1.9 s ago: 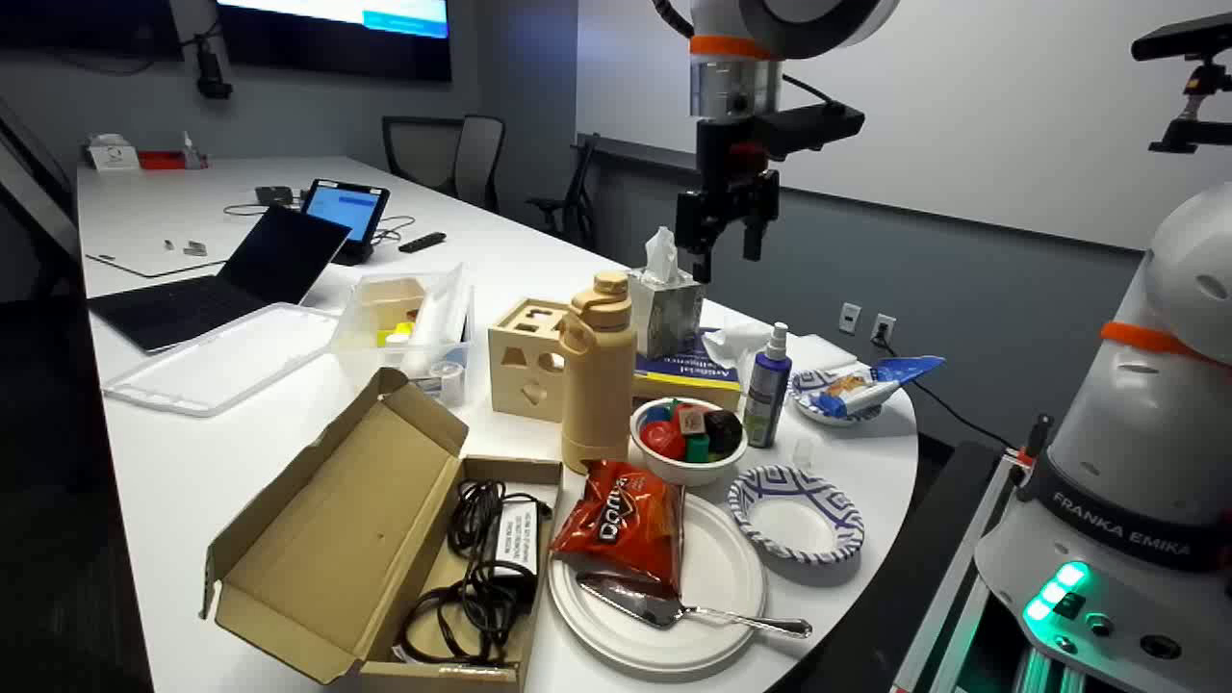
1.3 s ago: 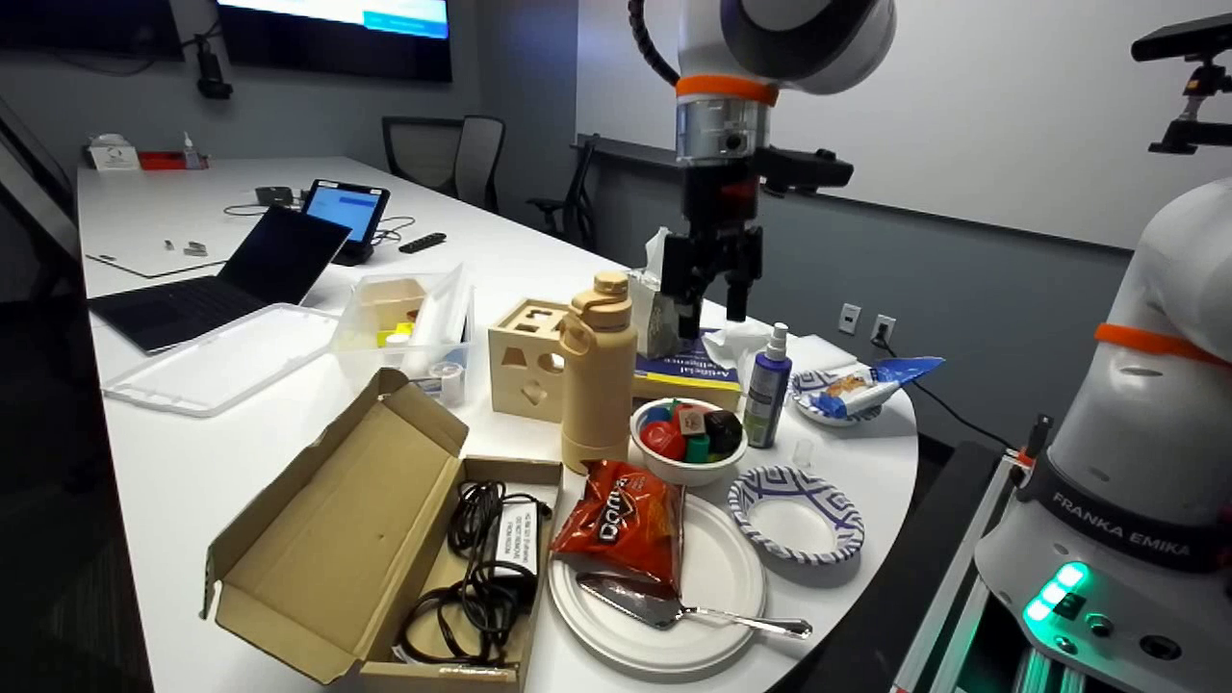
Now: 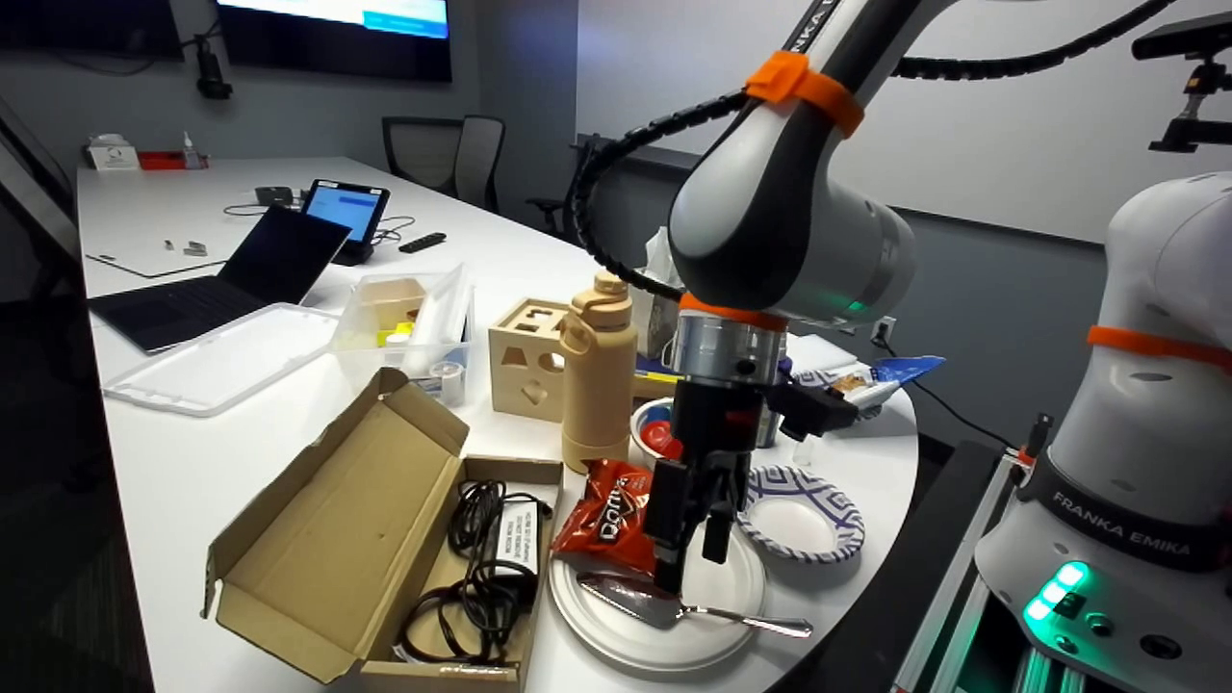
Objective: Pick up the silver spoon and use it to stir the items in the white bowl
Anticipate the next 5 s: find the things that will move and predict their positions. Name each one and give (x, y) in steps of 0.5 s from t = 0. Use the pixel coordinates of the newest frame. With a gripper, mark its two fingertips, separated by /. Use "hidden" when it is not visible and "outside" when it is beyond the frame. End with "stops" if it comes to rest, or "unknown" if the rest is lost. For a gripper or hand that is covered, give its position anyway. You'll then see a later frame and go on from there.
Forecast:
gripper: (713, 560)/(671, 589) (726, 584)/(683, 619) (740, 602)/(696, 635) (739, 605)/(694, 631) (735, 607)/(692, 629) (725, 601)/(683, 622) (717, 593)/(673, 612) (718, 601)/(675, 620) (711, 617)/(667, 633) (710, 632)/(671, 642) (699, 646)/(686, 648)

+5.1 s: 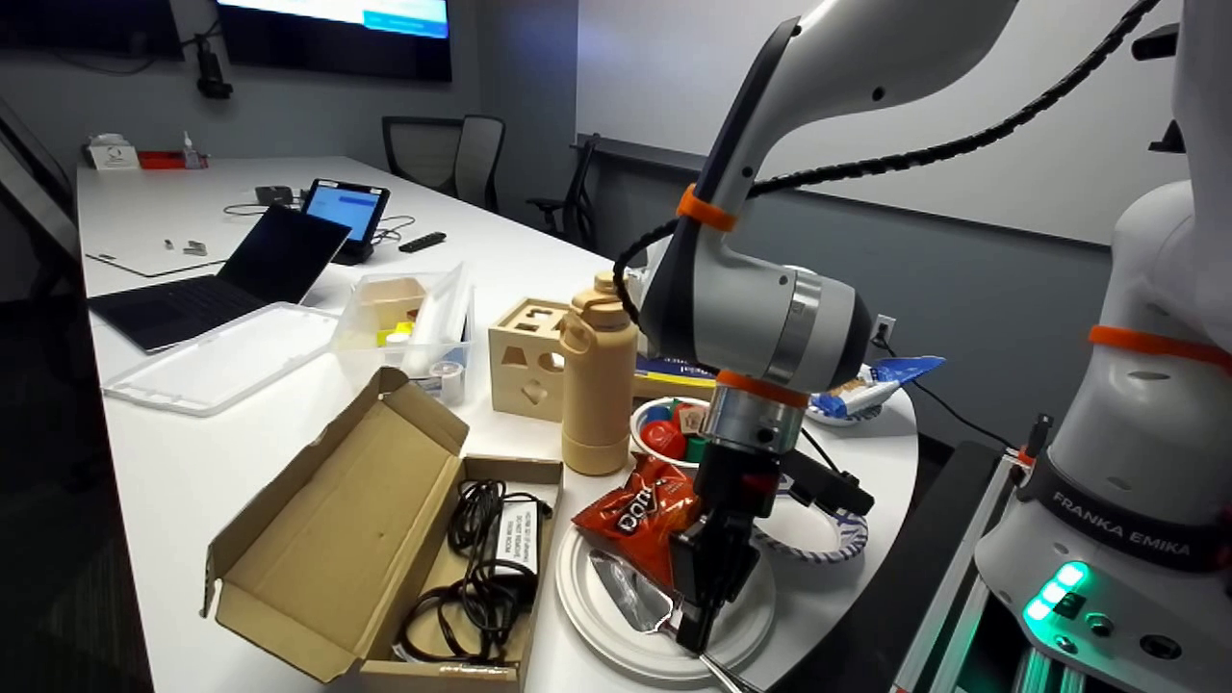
silver serving spoon: (672, 628) (666, 624) (689, 582) (714, 537) (739, 493) (763, 433) (784, 384) (785, 404) (762, 406) (745, 410) (735, 416)
white paper plate: (666, 591) (679, 595) (689, 577) (699, 558) (708, 539) stops
red Doritos bag: (643, 518) (654, 520) (666, 514) (677, 507) (689, 500) stops
blue patterned paper bowl: (797, 516) (813, 516) (824, 513) (835, 510) (845, 506) stops
gripper: (696, 647)/(691, 648) (687, 647)/(685, 647) (677, 624)/(675, 624) (712, 570)/(710, 571) (735, 505)/(733, 506) (756, 410)/(754, 410) (800, 384)/(798, 386) (804, 411)/(802, 412) (777, 412)/(776, 413) (761, 417)/(760, 419) (751, 420)/(749, 422)

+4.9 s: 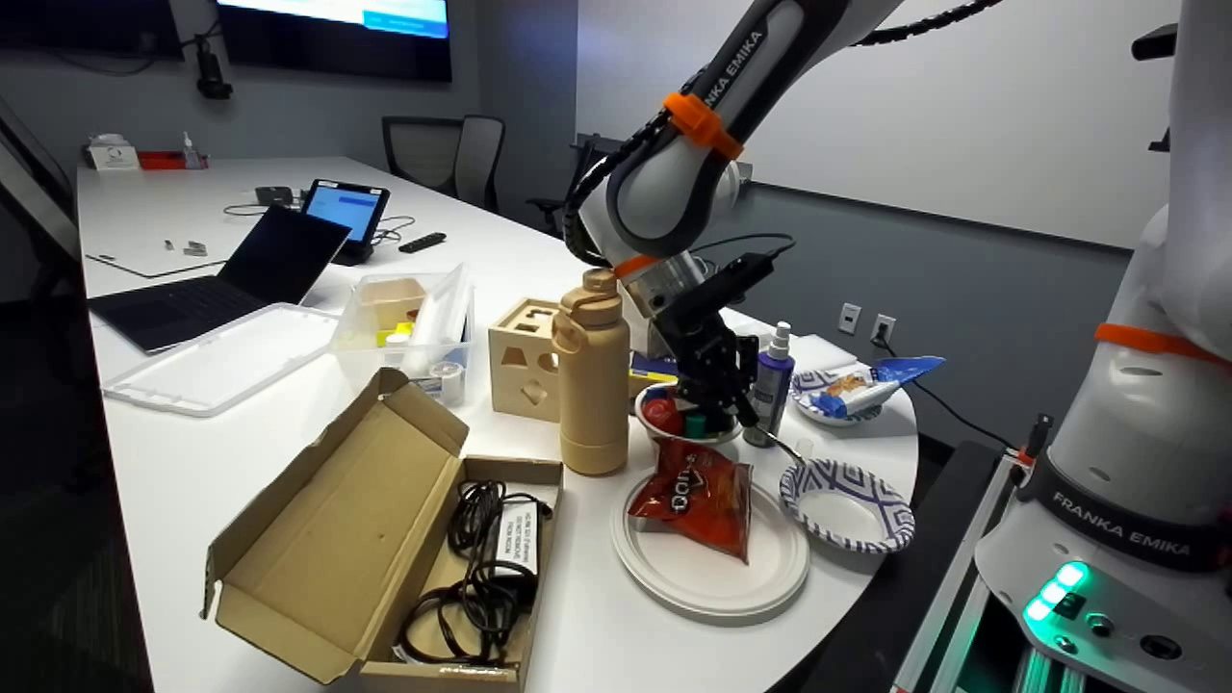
silver serving spoon: (735, 416) (732, 417) (728, 417) (724, 420) (719, 426) (715, 433) (715, 436) (716, 438) (717, 440) (721, 433) (727, 431)
gripper: (753, 421)/(751, 422) (726, 418)/(724, 419) (727, 403)/(725, 404) (748, 429)/(746, 431) (740, 447)/(738, 448) (728, 437)/(726, 438) (742, 433)/(740, 434) (745, 444)/(743, 446) (726, 445)/(724, 446) (719, 429)/(717, 430) (755, 437)/(752, 439)

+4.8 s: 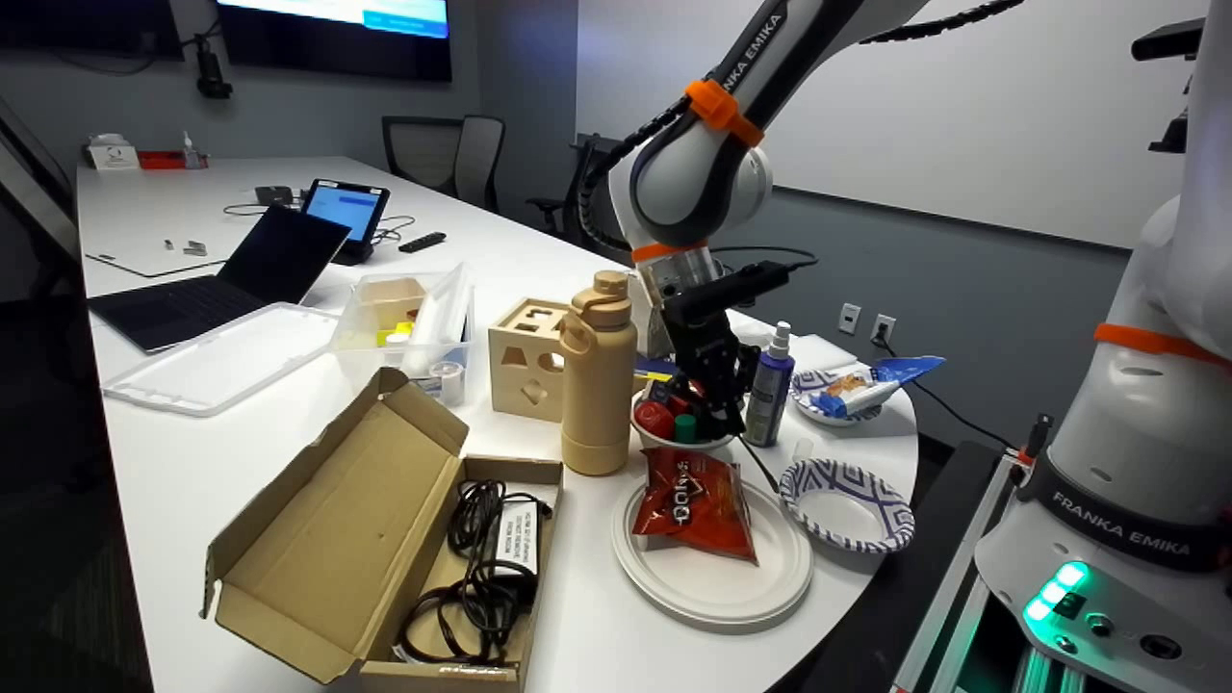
silver serving spoon: (724, 429) (731, 434) (722, 447) (718, 431) (713, 416) (736, 427) (752, 466) (752, 514) (736, 552) (733, 567) (733, 570)
gripper: (739, 431)/(737, 432) (760, 450)/(757, 451) (738, 456)/(736, 457) (715, 449)/(713, 450) (713, 419)/(711, 419) (760, 433)/(758, 434) (782, 486)/(780, 488) (785, 526)/(784, 528) (771, 557)/(771, 561) (751, 521)/(740, 557) (734, 453)/(700, 497)

